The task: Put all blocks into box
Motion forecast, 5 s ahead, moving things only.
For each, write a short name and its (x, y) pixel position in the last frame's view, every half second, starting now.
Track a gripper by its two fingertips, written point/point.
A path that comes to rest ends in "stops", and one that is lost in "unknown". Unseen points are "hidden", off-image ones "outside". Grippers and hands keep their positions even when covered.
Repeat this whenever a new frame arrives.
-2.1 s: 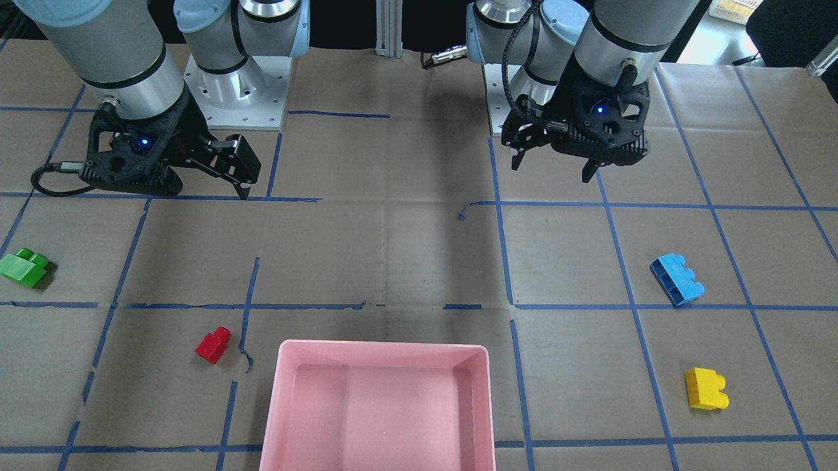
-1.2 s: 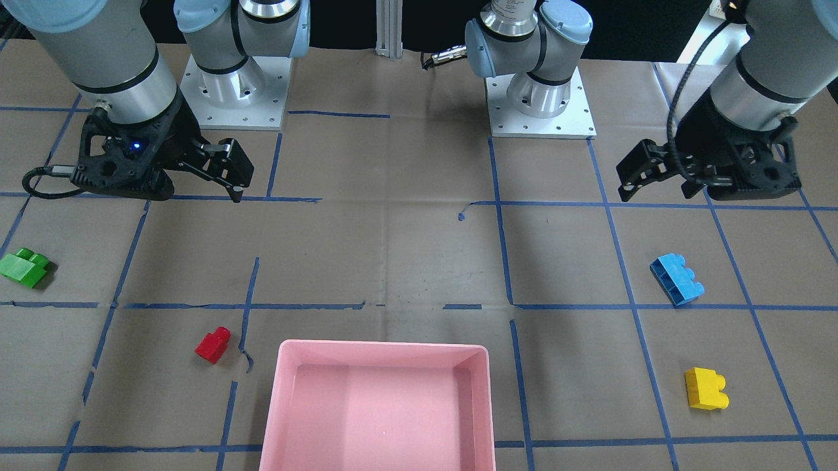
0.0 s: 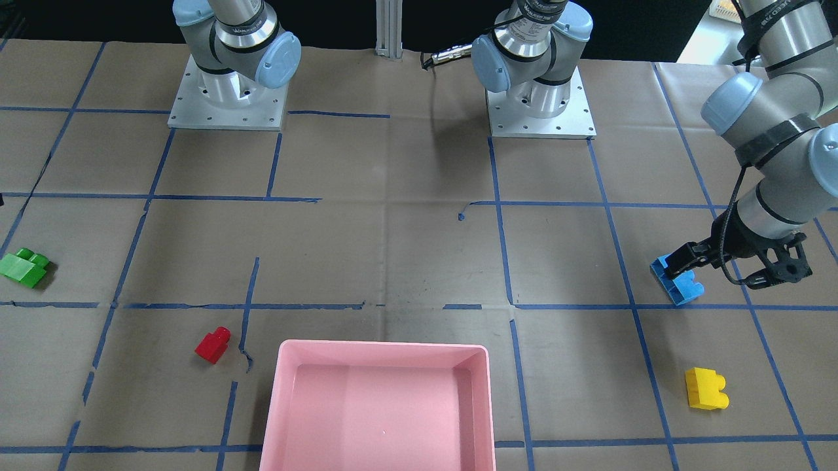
blue block: (677, 280) (677, 280) (677, 280) (677, 280) (663, 295) (648, 311) (633, 328) (543, 354) (435, 381) (408, 407) (409, 413)
green block: (25, 267) (25, 267) (25, 267) (25, 267) (24, 264) (23, 260) (22, 257) (14, 267) (3, 280) (1, 302) (84, 338)
robot's left gripper: (710, 265)/(669, 275) (702, 273)/(662, 283) (695, 270)/(657, 279) (686, 266)/(653, 275) (680, 269)/(655, 275) (676, 282)/(650, 287) (626, 322)/(592, 318) (527, 348)/(491, 333) (444, 369)/(413, 348) (433, 402)/(402, 380) (481, 409)/(431, 379)
robot's right gripper: outside outside (13, 250)/outside (36, 255)/outside (41, 244)/(5, 281) (36, 242)/(0, 279) (24, 251)/(0, 274) (20, 258)/(5, 272) outside outside (83, 319)/(57, 329)

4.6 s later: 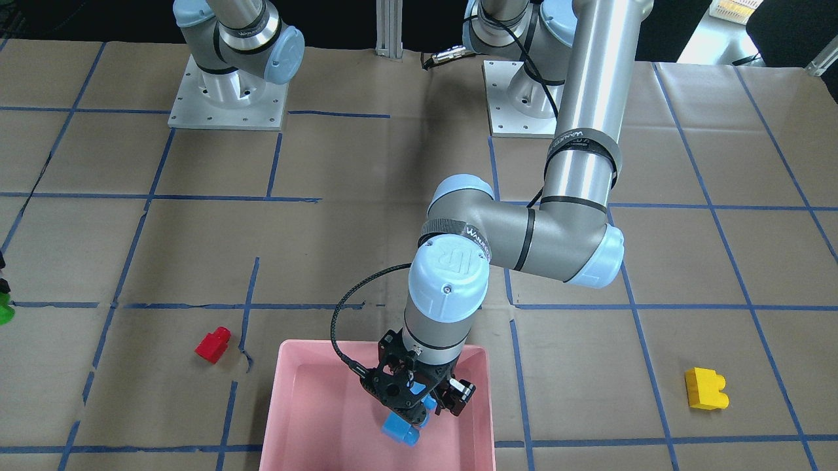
green block: (1, 309) (117, 350) (233, 391) (290, 400) (343, 406) (368, 409) stops
yellow block: (706, 389) (706, 389) (706, 389) (706, 389) (706, 389) (705, 389) (703, 389) (701, 390) (694, 400) (681, 412) (588, 418)
robot's left gripper: (437, 406)/(402, 381) (522, 405)/(466, 378) (663, 375)/(603, 363) (734, 360)/(679, 353) (754, 375)/(700, 364) (753, 396)/(700, 384) (740, 399)/(689, 386) (725, 396)/(676, 383) (713, 396)/(683, 388) (685, 410)/(664, 403) (604, 428)/(581, 421)
robot's right gripper: (9, 292)/outside (114, 332)/(88, 341) (249, 376)/(224, 380) (352, 393)/(330, 395) (368, 401)/(320, 404) (329, 383)/(265, 387) (236, 363)/(173, 363) (218, 345)/(163, 330) (224, 348)/(179, 326) (234, 354)/(194, 331) (234, 346)/(206, 330)

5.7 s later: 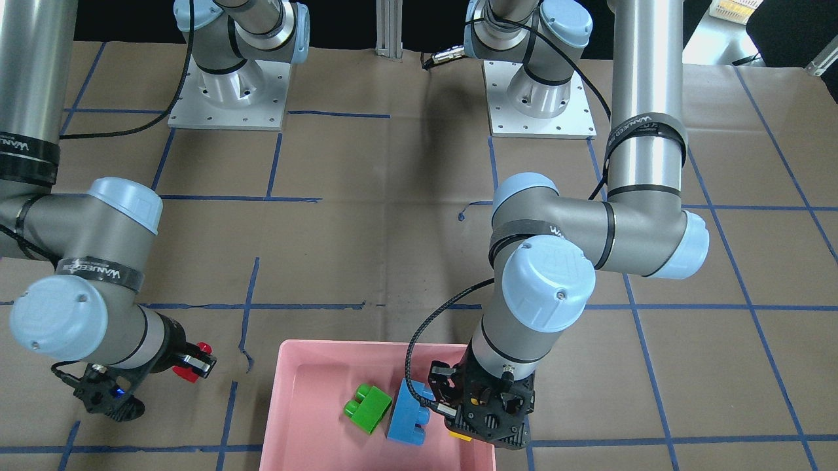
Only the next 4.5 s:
red block: (191, 364) (201, 380) (235, 395) (263, 415) (290, 435) (313, 451) stops
robot's left gripper: (479, 420)/(457, 413) (483, 405)/(433, 392) (529, 322)/(466, 309) (572, 238)/(506, 230) (583, 204)/(517, 197) (585, 188)/(519, 182) (592, 174)/(527, 168) (597, 166)/(532, 161) stops
robot's right gripper: (210, 360)/(194, 351) (186, 377)/(166, 368) (249, 386)/(225, 380) (338, 399)/(315, 397) (361, 414)/(322, 411) (344, 390)/(284, 385) (271, 313)/(204, 315) (239, 218)/(172, 218) (235, 183)/(170, 176) (237, 184)/(173, 175)

